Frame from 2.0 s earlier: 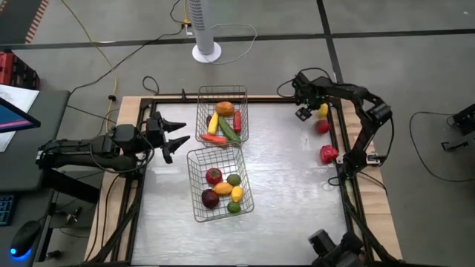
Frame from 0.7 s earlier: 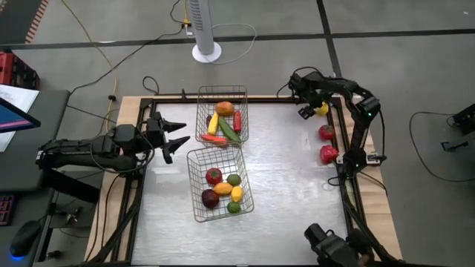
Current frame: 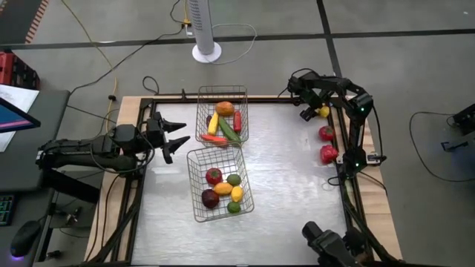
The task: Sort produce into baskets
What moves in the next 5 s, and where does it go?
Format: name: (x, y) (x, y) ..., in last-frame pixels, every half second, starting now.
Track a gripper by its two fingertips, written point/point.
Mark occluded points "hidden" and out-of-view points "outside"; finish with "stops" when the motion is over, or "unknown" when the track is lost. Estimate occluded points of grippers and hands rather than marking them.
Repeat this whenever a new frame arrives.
yellow lemon: (323, 111) hidden hidden (237, 165) (224, 186) (222, 195) (224, 197) stops
robot's right gripper: (320, 116)/(328, 107) (315, 117)/(321, 109) (270, 134)/(275, 124) (233, 184)/(232, 170) (240, 177)/(239, 159) (301, 147)/(305, 132) (330, 158)/(333, 139) (328, 159)/(331, 143) (324, 157)/(327, 141) (323, 154)/(328, 139) (322, 150)/(325, 140)

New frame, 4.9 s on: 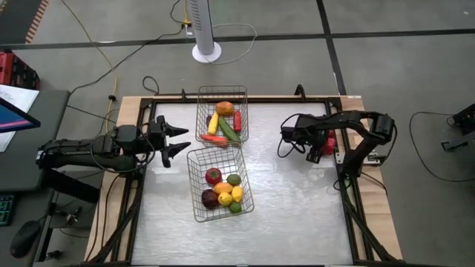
red bell pepper: (327, 146) (325, 147) (325, 147) (327, 151) (328, 151) (311, 146) (294, 141) (245, 121) (222, 128) (212, 134) (211, 135)
robot's right gripper: (324, 151)/(327, 140) (306, 141)/(308, 134) (313, 151)/(317, 137) (323, 155)/(327, 141) (324, 153)/(328, 141) (316, 151)/(318, 144) (292, 142)/(294, 136) (241, 122)/(242, 115) (239, 131)/(243, 115) (293, 129)/(301, 114) (319, 133)/(329, 120)

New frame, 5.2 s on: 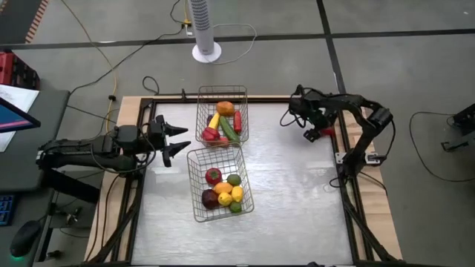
red pomegranate: (327, 129) (323, 126) hidden hidden (243, 165) (229, 179) (231, 183) (234, 182) stops
robot's right gripper: (323, 136)/(333, 124) (319, 136)/(329, 124) (316, 135)/(321, 123) (286, 146)/(290, 132) (244, 178)/(245, 161) (235, 180)/(235, 158) (227, 167)/(229, 149) (234, 150)/(236, 133) (239, 148)/(242, 131) (233, 149)/(235, 130) (254, 152)/(261, 134)

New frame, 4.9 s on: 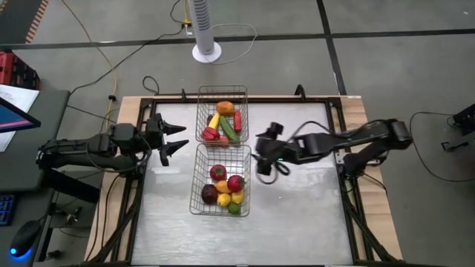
robot's left gripper: (186, 129)/(189, 140) (183, 124)/(187, 134) (174, 126)/(178, 135) (180, 136)/(183, 145) (184, 142)/(186, 152) stops
robot's right gripper: (249, 153)/(255, 134) (275, 147)/(282, 131) (286, 147)/(292, 132) (291, 143)/(297, 131) (294, 139)/(300, 130) stops

